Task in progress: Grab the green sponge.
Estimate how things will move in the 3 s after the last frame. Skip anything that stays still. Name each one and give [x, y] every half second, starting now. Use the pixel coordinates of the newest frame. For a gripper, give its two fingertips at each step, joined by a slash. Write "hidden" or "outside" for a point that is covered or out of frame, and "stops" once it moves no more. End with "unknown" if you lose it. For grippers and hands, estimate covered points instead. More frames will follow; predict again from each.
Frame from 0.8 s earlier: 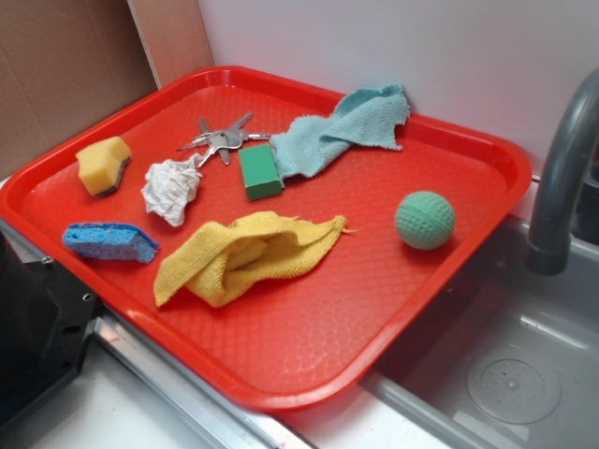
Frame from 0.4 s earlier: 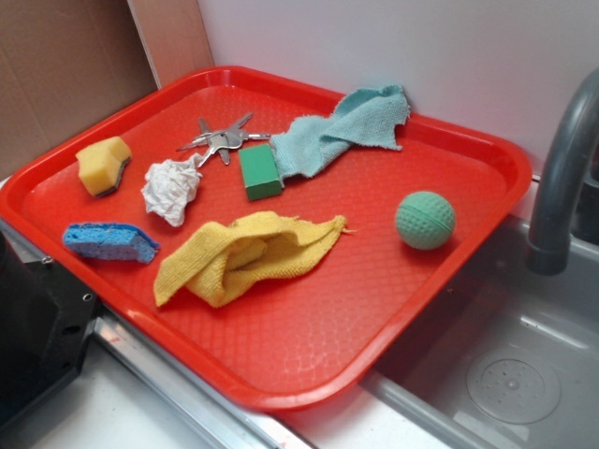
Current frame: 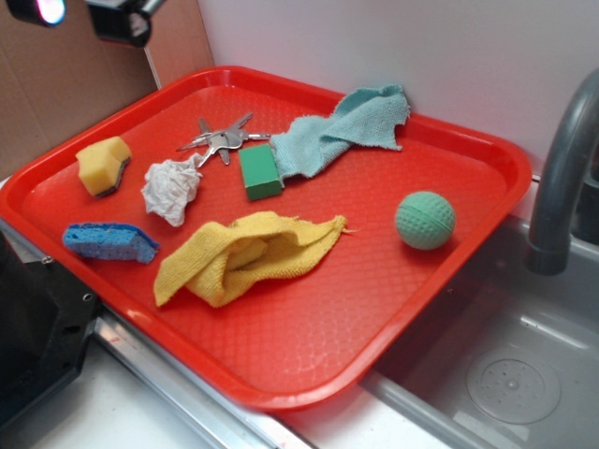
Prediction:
yellow sponge with dark scouring pad: [103, 166] [103, 166] [103, 166] [104, 167] [35, 191] hidden hidden
robot's right gripper: [60, 28]/[128, 43] [55, 88]/[126, 74] [47, 123]/[113, 106] [80, 170]/[140, 163] [50, 194]/[88, 190] outside/[29, 148] [15, 54]/[55, 57]

